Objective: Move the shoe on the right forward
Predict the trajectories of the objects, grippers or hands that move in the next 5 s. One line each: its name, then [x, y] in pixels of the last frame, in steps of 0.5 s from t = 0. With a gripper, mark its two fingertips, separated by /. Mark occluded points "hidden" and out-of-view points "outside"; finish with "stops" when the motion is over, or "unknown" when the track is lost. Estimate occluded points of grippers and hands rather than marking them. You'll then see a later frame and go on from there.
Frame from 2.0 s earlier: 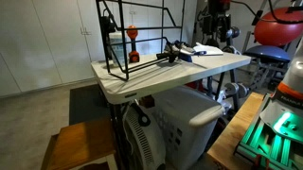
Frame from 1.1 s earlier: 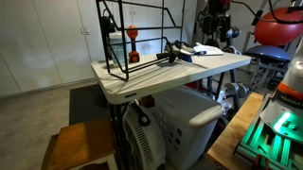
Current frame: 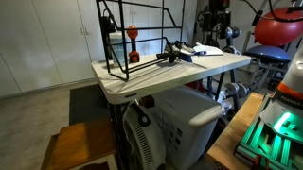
gripper: [222, 39]/[210, 42] [226, 24]/[215, 27] [228, 22]/[218, 23] [228, 24]/[218, 25] [226, 23]/[216, 24] [215, 32]/[205, 31] [208, 42]/[198, 40] [202, 48]/[193, 44] [202, 47]/[193, 44] [200, 52]/[191, 47] [199, 53]/[191, 48]

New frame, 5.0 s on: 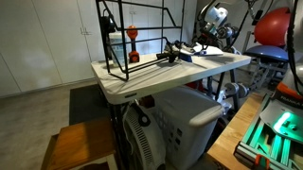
grey and white sneaker: [184, 48] [184, 48] [184, 48] [185, 47] [192, 48] [198, 49] [203, 50] [209, 51] [211, 52] stops
gripper: [199, 53]/[191, 48] [195, 54]/[190, 51] [193, 53]/[191, 51] [194, 50]/[192, 48] [203, 51]/[201, 49] [215, 52]/[212, 51] [225, 54]/[222, 53] [228, 54]/[226, 54] [232, 54]/[224, 52] [237, 44]/[224, 43] [230, 35]/[219, 35]

